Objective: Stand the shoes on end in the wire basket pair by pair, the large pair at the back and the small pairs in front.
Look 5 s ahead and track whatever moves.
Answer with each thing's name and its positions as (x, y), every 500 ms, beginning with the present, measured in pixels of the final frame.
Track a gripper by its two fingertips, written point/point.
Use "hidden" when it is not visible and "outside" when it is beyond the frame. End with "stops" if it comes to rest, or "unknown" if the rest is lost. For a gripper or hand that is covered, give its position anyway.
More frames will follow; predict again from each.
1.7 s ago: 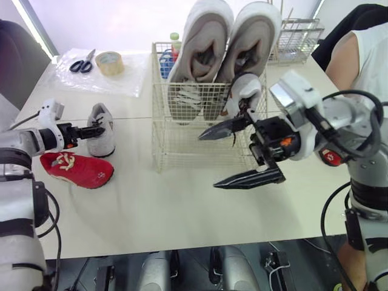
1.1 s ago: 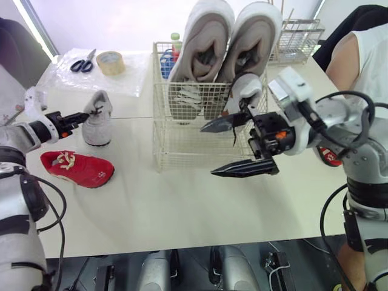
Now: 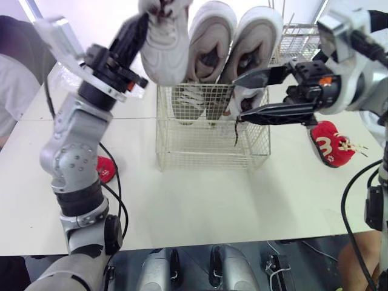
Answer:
small white sneaker with dark laces: (165, 33) (165, 69) (166, 91) (168, 91) (167, 90) (165, 74) (182, 55) (212, 72) (216, 100) (213, 107) (214, 109)
small red shoe with cream laces: (332, 144) (333, 144) (334, 145) (336, 145) (337, 146) (339, 147) (340, 147) (339, 147) (339, 147) (339, 147) (342, 149)
small red shoe with cream laces: (81, 167) (82, 166) (83, 166) (85, 165) (85, 165) (87, 165) (88, 164) (88, 164) (89, 164) (89, 165) (92, 164)
left gripper: (141, 15)/(148, 14) (156, 40)/(163, 41) (155, 63)/(166, 65) (129, 82)/(150, 85) (148, 87)/(159, 91) (150, 76)/(154, 79) (164, 64)/(169, 66) (194, 81)/(199, 83) (194, 100)/(205, 111) (150, 82)/(174, 92) (173, 117)/(197, 139)
right gripper: (233, 82)/(238, 118) (237, 85)/(242, 119) (238, 88)/(243, 121) (235, 90)/(241, 122) (236, 93)/(240, 124) (240, 94)/(243, 124) (256, 105)/(258, 133) (272, 123)/(271, 150) (264, 122)/(263, 148) (260, 113)/(257, 133) (322, 104)/(306, 113)

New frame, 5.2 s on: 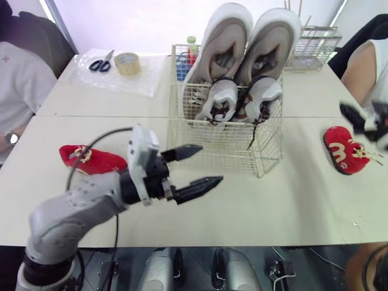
small white sneaker with dark laces: (216, 109) (207, 110) (207, 110) (206, 110) (204, 110) stops
small red shoe with cream laces: (345, 150) (337, 145) (338, 145) (337, 143) (331, 134) (328, 128) hidden (198, 90) (204, 95) (205, 91) (188, 55)
small red shoe with cream laces: (94, 162) (90, 168) (90, 168) (90, 168) (87, 170) (85, 171) stops
left gripper: (203, 147)/(223, 178) (229, 161)/(255, 191) (225, 163)/(252, 190) (219, 166)/(246, 191) (207, 170)/(232, 193) (188, 167)/(212, 187) (159, 153)/(180, 168) (134, 127)/(144, 146) (147, 119)/(158, 125) (159, 111)/(171, 105) (142, 78)/(148, 67)
right gripper: (364, 101)/(340, 105) (386, 162)/(359, 164) (373, 156)/(343, 160) (355, 147)/(326, 153) (346, 139)/(320, 143) (340, 135)/(317, 137) outside (224, 39)/(226, 99) (226, 45)/(230, 104) (228, 51)/(234, 100) (239, 66)/(242, 65)

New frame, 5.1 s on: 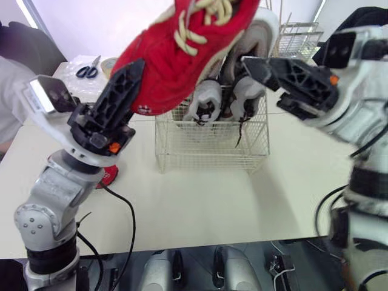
small red shoe with cream laces: (185, 47) (189, 41) (206, 61) (253, 56) (254, 81) (244, 114) (227, 138) (220, 139) (220, 139) stops
left gripper: (139, 72)/(144, 60) (149, 70)/(155, 60) (160, 81)/(170, 72) (162, 123)/(177, 133) (167, 138)/(186, 152) (174, 147)/(195, 160) (179, 152)/(201, 166) (178, 152)/(199, 168) (172, 146)/(194, 165) (180, 144)/(200, 163) (191, 143)/(210, 162)
right gripper: (241, 69)/(243, 58) (223, 47)/(234, 17) (227, 36)/(229, 15) (269, 34)/(266, 35) (265, 60)/(264, 72) (250, 92)/(251, 112) (245, 112)/(246, 137) (251, 101)/(252, 129) (226, 108)/(218, 139) (225, 116)/(217, 139) (232, 123)/(227, 134)

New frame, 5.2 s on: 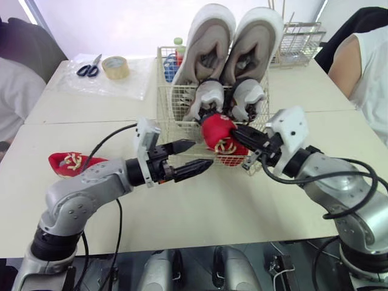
small white sneaker with dark laces: (204, 110) (216, 111) (216, 111) (218, 111) (217, 111) (216, 111) (214, 111) (213, 111) (216, 111) (219, 111) (221, 111)
small red shoe with cream laces: (224, 139) (250, 136) (250, 137) (253, 137) (252, 136) (250, 136) (248, 136) (247, 136) (250, 136) (253, 137) (255, 137)
small red shoe with cream laces: (84, 170) (85, 169) (85, 169) (89, 167) (86, 169) (84, 170) (84, 170) (79, 174) (125, 144) (171, 113) (190, 108)
left gripper: (196, 142)/(213, 161) (203, 141)/(219, 160) (201, 142)/(216, 161) (202, 143)/(216, 162) (137, 150)/(150, 157) (72, 158)/(84, 152) (62, 165)/(69, 162) (65, 163)/(70, 166) (113, 128)/(119, 131) (161, 93)/(167, 95) (178, 88)/(187, 93)
right gripper: (235, 126)/(230, 132) (272, 133)/(266, 135) (276, 130)/(256, 136) (296, 143)/(269, 155) (242, 138)/(244, 168) (189, 133)/(219, 181) (190, 151)/(214, 193) (192, 141)/(207, 184) (224, 132)/(231, 169) (255, 122)/(255, 154) (269, 124)/(265, 152)

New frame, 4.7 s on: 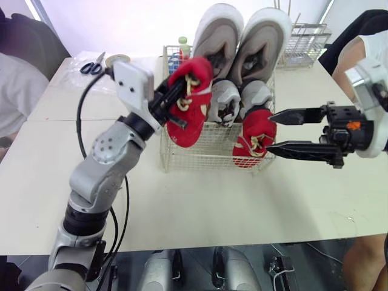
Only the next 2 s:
small red shoe with cream laces: (190, 101) (190, 113) (191, 124) (192, 136) (199, 138)
left gripper: (181, 79)/(186, 81) (176, 94)/(188, 100) (171, 108)/(190, 120) (166, 123)/(192, 139) (119, 104)/(147, 106)
right gripper: (268, 118)/(265, 148) (269, 127)/(265, 154) (270, 136)/(266, 161) (271, 145)/(266, 167) (277, 149)/(273, 167)

